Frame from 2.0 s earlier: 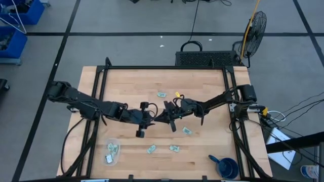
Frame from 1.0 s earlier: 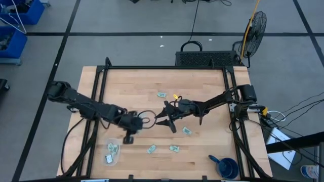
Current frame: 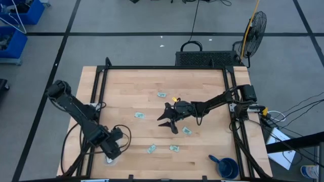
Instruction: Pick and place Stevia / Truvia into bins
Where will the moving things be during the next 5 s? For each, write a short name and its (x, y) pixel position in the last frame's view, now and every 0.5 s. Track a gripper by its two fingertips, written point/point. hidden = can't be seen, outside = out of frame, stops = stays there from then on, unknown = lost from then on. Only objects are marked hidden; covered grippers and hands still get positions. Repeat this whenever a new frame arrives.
green sweetener packet: (161, 95) (161, 95) (161, 95) (161, 94) (159, 102) hidden hidden hidden hidden hidden hidden
robot's left gripper: (113, 144)/(115, 147) (126, 127)/(128, 131) (131, 115)/(132, 119) (131, 115)/(132, 118) (132, 115)/(133, 119) (141, 116)/(142, 120) (151, 121)/(151, 125) (153, 119)/(153, 127) (153, 121)/(153, 124) (152, 122)/(152, 122) (121, 138)/(121, 138)
robot's right gripper: (158, 125)/(157, 120) (159, 103)/(160, 98) (162, 98)/(163, 94) (164, 94)/(165, 93) (162, 103)/(162, 103) (158, 115)/(158, 115) (158, 122)/(158, 122) (155, 122)/(155, 122) (155, 121)/(155, 121) (157, 124)/(156, 120) (161, 125)/(161, 121)

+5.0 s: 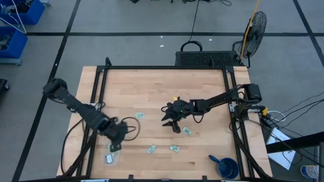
green sweetener packet: (187, 131) (187, 131) (187, 131) (187, 131) hidden hidden hidden hidden (164, 122) stops
robot's left gripper: (121, 138)/(121, 138) (108, 146)/(109, 146) (112, 140)/(113, 144) (123, 127)/(124, 131) (136, 112)/(137, 117) (148, 115)/(149, 119) (154, 117)/(154, 121) (159, 115)/(159, 120) (162, 113)/(162, 118) (163, 115)/(162, 120) (163, 118)/(163, 123)
robot's right gripper: (161, 125)/(161, 121) (161, 125)/(161, 121) (163, 129)/(162, 124) (171, 133)/(171, 128) (184, 132)/(185, 128) (183, 128)/(183, 128) (164, 121)/(164, 120) (162, 119)/(162, 118) (162, 120)/(162, 118) (162, 120)/(162, 118) (162, 117)/(161, 115)

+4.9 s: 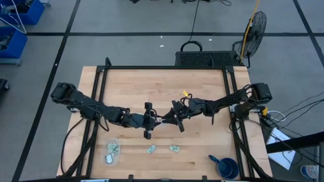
green sweetener packet: (164, 122) hidden (165, 129) (163, 129) (156, 131) (148, 133) (121, 148) (110, 155) stops
green sweetener packet: (139, 115) (139, 115) (139, 115) (139, 115) (139, 115) (139, 115) (139, 115) (139, 115) (139, 115) (139, 115) (137, 121)
robot's left gripper: (163, 118)/(163, 123) (163, 117)/(163, 122) (159, 123)/(159, 126) (163, 125)/(163, 131) (163, 126)/(163, 128) (147, 130)/(147, 130) (108, 151)/(108, 152) (109, 147)/(110, 150) (122, 127)/(123, 131) (133, 109)/(135, 112) (137, 111)/(139, 114)
robot's right gripper: (162, 118)/(161, 115) (161, 115)/(161, 115) (164, 120)/(163, 118) (175, 115)/(175, 112) (175, 115)/(175, 113) (175, 115)/(176, 113) (175, 115)/(175, 113) stops

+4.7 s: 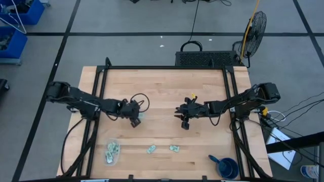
green sweetener packet: (139, 115) (135, 125) (131, 135) (121, 148) (110, 157) hidden (111, 156) stops
green sweetener packet: (174, 149) (174, 149) (174, 149) (174, 149) (174, 149) (174, 149) (174, 149) (174, 148) (171, 144) (164, 136) (161, 130)
robot's left gripper: (136, 112)/(138, 115) (136, 113)/(138, 115) (140, 121)/(140, 122) (116, 147)/(116, 147) (108, 150)/(109, 152) (114, 143)/(116, 147) (128, 133)/(130, 137) (140, 132)/(141, 136) (146, 129)/(147, 134) (150, 123)/(151, 127) (153, 119)/(154, 125)
robot's right gripper: (173, 115)/(174, 112) (173, 116)/(173, 114) (173, 116)/(173, 114) (173, 116)/(173, 114) (173, 116)/(173, 114) (172, 126)/(171, 123) (178, 147)/(177, 143) (176, 151)/(175, 145) (176, 149)/(175, 146) (165, 128)/(165, 128) (164, 129)/(164, 129)

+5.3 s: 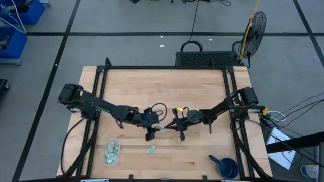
green sweetener packet: (160, 129) (161, 128) (148, 131) hidden hidden hidden hidden (111, 151) stops
green sweetener packet: (151, 149) (151, 149) (151, 149) (151, 149) (151, 149) (151, 150) (151, 150) (150, 146) (148, 138) hidden hidden
robot's left gripper: (159, 123)/(160, 130) (162, 127)/(163, 128) (150, 131)/(150, 131) (114, 146)/(114, 146) (111, 145)/(112, 146) (118, 137)/(120, 140) (127, 128)/(129, 132) (141, 129)/(143, 133) (144, 136)/(144, 140) (145, 134)/(145, 139) (146, 129)/(147, 135)
robot's right gripper: (164, 128)/(164, 128) (163, 126)/(163, 125) (164, 123)/(163, 119) (164, 123)/(164, 118) (163, 132)/(162, 127) (154, 148)/(152, 143) (153, 149)/(151, 144) (153, 146)/(153, 145) (150, 135)/(150, 135) stops

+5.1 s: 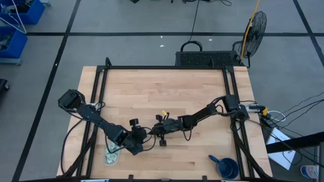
robot's left gripper: (146, 130)/(147, 136) (146, 133)/(146, 134) (142, 134)/(142, 134) (125, 140)/(125, 140) (107, 148)/(108, 150) (108, 145)/(110, 147) (111, 136)/(114, 142) (113, 101)/(116, 107) (116, 99)/(118, 104) (118, 102)/(120, 107) (122, 108)/(122, 114)
robot's right gripper: (148, 134)/(148, 134) (148, 134)/(148, 133) (150, 136)/(149, 131) (152, 136)/(151, 131) (152, 136)/(151, 131) (152, 136)/(151, 131) (162, 124)/(162, 119) (194, 110)/(194, 105) (210, 108)/(209, 103) (211, 110)/(210, 105) (206, 113)/(204, 109)

